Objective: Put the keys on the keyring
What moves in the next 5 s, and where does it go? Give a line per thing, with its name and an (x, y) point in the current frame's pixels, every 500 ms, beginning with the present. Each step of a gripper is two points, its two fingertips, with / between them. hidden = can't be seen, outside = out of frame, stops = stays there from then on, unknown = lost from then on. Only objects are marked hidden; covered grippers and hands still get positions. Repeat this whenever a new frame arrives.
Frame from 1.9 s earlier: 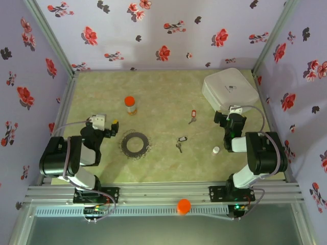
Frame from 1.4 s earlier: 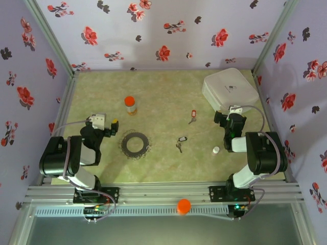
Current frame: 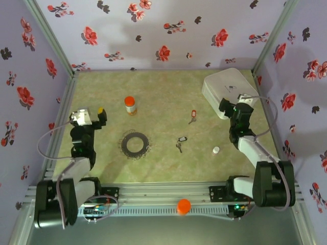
metal disc with keyrings: (135, 144) (135, 144) (135, 144) (135, 144) (135, 144) (135, 144) (135, 145) (137, 146) (139, 147) (148, 138) (151, 133)
robot's left gripper: (80, 110)/(100, 108) (101, 114)/(119, 112) (108, 140)/(122, 135) (111, 148)/(123, 142) (113, 151)/(123, 145) (113, 152)/(123, 146) (113, 152)/(124, 146) (113, 151)/(124, 146) (115, 148)/(125, 144) (119, 121)/(130, 124) (129, 116)/(133, 120)
robot's right gripper: (227, 100)/(244, 106) (204, 115)/(218, 118) (161, 138)/(172, 135) (150, 136)/(155, 135) (147, 134)/(152, 135) (148, 137)/(152, 138) (148, 137)/(151, 138) (148, 138)/(149, 138) (150, 140)/(150, 140) (151, 127)/(152, 127) (156, 124)/(156, 124)

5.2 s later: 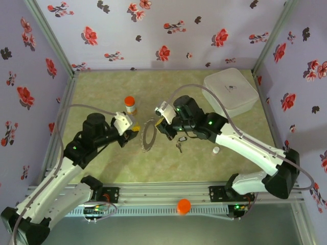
metal disc with keyrings: (149, 135) (153, 151) (156, 151) (159, 152) (157, 152) (154, 153) (152, 154) (155, 151) (154, 154) (150, 155) (156, 153)
robot's left gripper: (138, 123)/(140, 127) (149, 141)/(150, 144) (151, 142)/(151, 146) (151, 143)/(152, 145) (152, 144)/(152, 147) (149, 141)/(150, 145) (150, 142)/(151, 146) stops
robot's right gripper: (157, 126)/(157, 125) (155, 140)/(155, 140) (154, 143)/(154, 142) (155, 142)/(155, 142) (153, 143)/(153, 142) (154, 141)/(154, 141) (151, 144)/(151, 143) (150, 145)/(150, 144) (156, 145)/(157, 139) (154, 146)/(154, 141) (152, 145)/(152, 144)

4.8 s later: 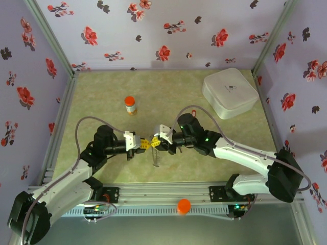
robot's right gripper: (152, 145)/(152, 143) (154, 145)/(154, 145) (154, 146)/(153, 146) (152, 148)/(152, 148) (159, 146)/(160, 141) (154, 144)/(154, 140) (154, 144)/(154, 143) (154, 146)/(154, 146) (153, 147)/(153, 146) (162, 140)/(162, 135) (157, 142)/(157, 137)

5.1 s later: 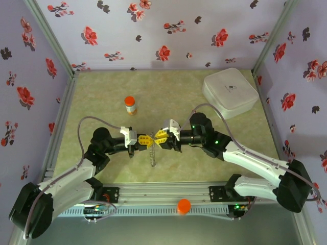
robot's right gripper: (156, 141)/(156, 137) (155, 141)/(155, 140) (155, 142)/(155, 142) (155, 143)/(155, 143) (156, 145)/(156, 140) (158, 143)/(159, 136) (155, 140)/(155, 140) (155, 143)/(155, 142) (157, 145)/(158, 139) (180, 133)/(185, 132) (178, 138)/(184, 138)

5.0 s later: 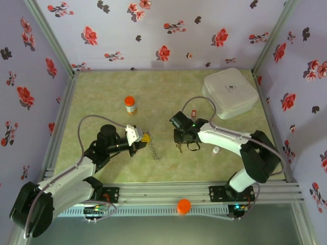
key with black tag: (181, 143) (181, 143) (181, 143) (181, 143) (181, 143) (181, 143) (180, 145) (179, 145) (174, 139) (162, 141) (160, 140)
robot's right gripper: (178, 138)/(184, 138) (176, 140)/(181, 140) (176, 137)/(182, 135) (175, 137)/(179, 135) (176, 139)/(179, 137) (177, 140)/(179, 139) (177, 141)/(178, 140) (177, 139)/(177, 139) (172, 133)/(173, 133) (161, 135)/(161, 134) (159, 136)/(159, 135)

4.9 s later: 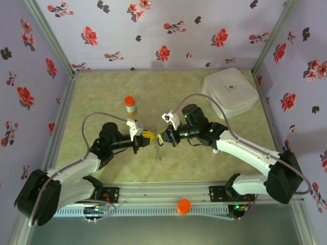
robot's right gripper: (159, 136)/(159, 135) (159, 135)/(159, 134) (159, 133)/(159, 133) (157, 137)/(160, 135) (167, 134)/(170, 129) (165, 139)/(166, 135) (163, 137)/(163, 136) (161, 138)/(162, 138) (164, 140)/(164, 139) (164, 140)/(164, 139) (165, 143)/(167, 139)

